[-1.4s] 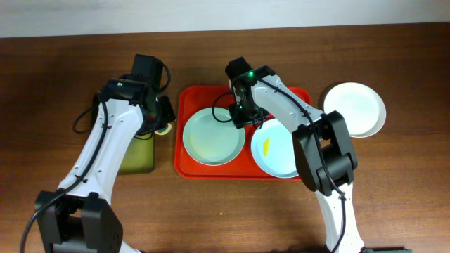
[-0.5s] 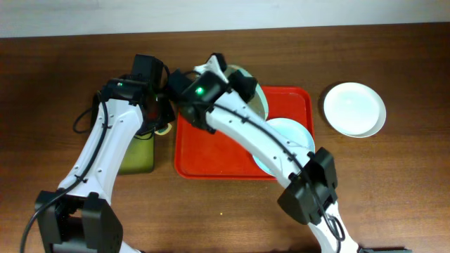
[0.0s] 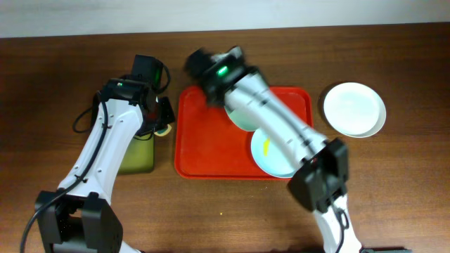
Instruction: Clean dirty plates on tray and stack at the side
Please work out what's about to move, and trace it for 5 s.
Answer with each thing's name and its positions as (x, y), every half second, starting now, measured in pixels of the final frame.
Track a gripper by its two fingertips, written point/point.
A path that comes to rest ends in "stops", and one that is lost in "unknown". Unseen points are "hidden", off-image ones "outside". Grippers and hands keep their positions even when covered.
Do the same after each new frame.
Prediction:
pale green plate: (250, 103) (290, 105) (330, 107) (354, 108) stops
light blue plate: (283, 148) (283, 148) (283, 148) (283, 148) (283, 148) (283, 148) (274, 148) (257, 146) (247, 142) (223, 144) (223, 144)
yellow and green sponge: (162, 126) (162, 126) (162, 126) (162, 126) (162, 126) (162, 126) (162, 126) (162, 126) (162, 126) (162, 126) (137, 127)
robot's left gripper: (159, 124)/(159, 124) (159, 124)/(159, 124) (159, 123)/(159, 123) (159, 123)/(159, 123) (159, 123)/(159, 123) (159, 123)/(159, 123) (159, 123)/(159, 123) (160, 123)/(160, 123) (159, 123)/(159, 123) (159, 122)/(159, 122) (134, 124)/(134, 124)
robot's right gripper: (261, 86)/(261, 86) (390, 100)/(390, 100) (367, 113)/(384, 127) (292, 79)/(326, 84) (253, 126)/(284, 119) (295, 129)/(319, 127) (298, 143)/(309, 143) (276, 149)/(282, 150) (275, 143)/(276, 144) (252, 141)/(252, 141) (251, 140)/(251, 140)

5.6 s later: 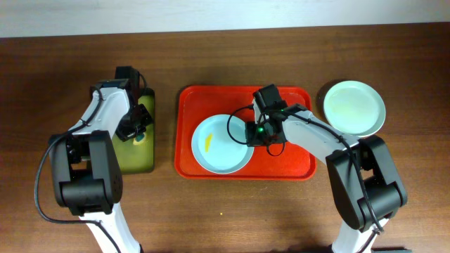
light blue plate: (223, 144) (223, 143) (222, 143) (222, 143) (222, 143) (222, 143) (222, 142) (222, 142) (221, 142) (221, 142) (234, 124)
yellow and green sponge: (139, 136) (151, 127) (171, 126) (218, 147) (218, 147) (218, 147) (212, 145) (202, 141) (194, 137) (212, 147) (196, 144)
robot's left gripper: (136, 134)/(136, 134) (136, 139)/(136, 139) (179, 129)/(179, 129) (219, 145)/(219, 145) (218, 145)/(218, 145) (219, 144)/(219, 144) (222, 143)/(222, 143) (206, 133)/(206, 133) (193, 139)/(193, 139) (220, 146)/(220, 146) (192, 140)/(192, 140)

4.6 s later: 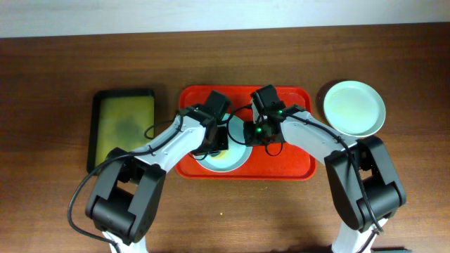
light blue plate: (221, 142) (238, 119) (255, 97) (270, 100) (328, 98) (359, 102) (354, 108) stops
yellow and green sponge: (217, 150) (191, 142) (165, 135) (160, 135) (160, 136) (161, 134) (153, 134) (139, 137) (141, 144) hidden (135, 138)
robot's left gripper: (214, 148)/(214, 148) (188, 131)/(188, 131) (157, 129)/(157, 129) (156, 130)/(156, 130) (156, 132)/(156, 132) (156, 130)/(156, 130) (145, 122)/(145, 122) (135, 132)/(135, 132) (131, 137)/(148, 118) (143, 158)/(182, 145) (127, 191)/(163, 178)
robot's right gripper: (251, 139)/(251, 139) (252, 140)/(252, 140) (269, 84)/(269, 84) (262, 78)/(262, 78) (371, 91)/(371, 91) (394, 109)/(399, 113) (340, 90)/(367, 105) (287, 86)/(320, 89) (290, 96)/(328, 97) (309, 137)/(350, 136) (305, 133)/(344, 131)

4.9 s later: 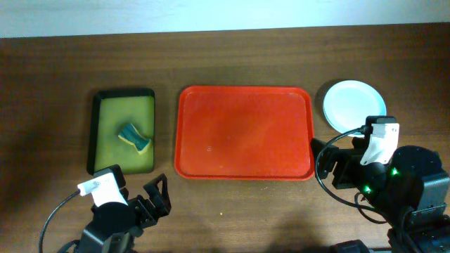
robot's left gripper: (128, 189)/(164, 176) (127, 191)/(163, 178) (127, 191)/(163, 178) (127, 191)/(163, 178) (127, 191)/(163, 178) (127, 191)/(163, 178) (126, 193)/(162, 180) (120, 182)/(160, 183) (132, 159)/(171, 170) (114, 164)/(150, 159) (111, 163)/(148, 157)
robot's right gripper: (305, 133)/(344, 131) (305, 133)/(344, 131) (331, 144)/(370, 150) (317, 149)/(352, 148) (314, 152)/(351, 148) stops

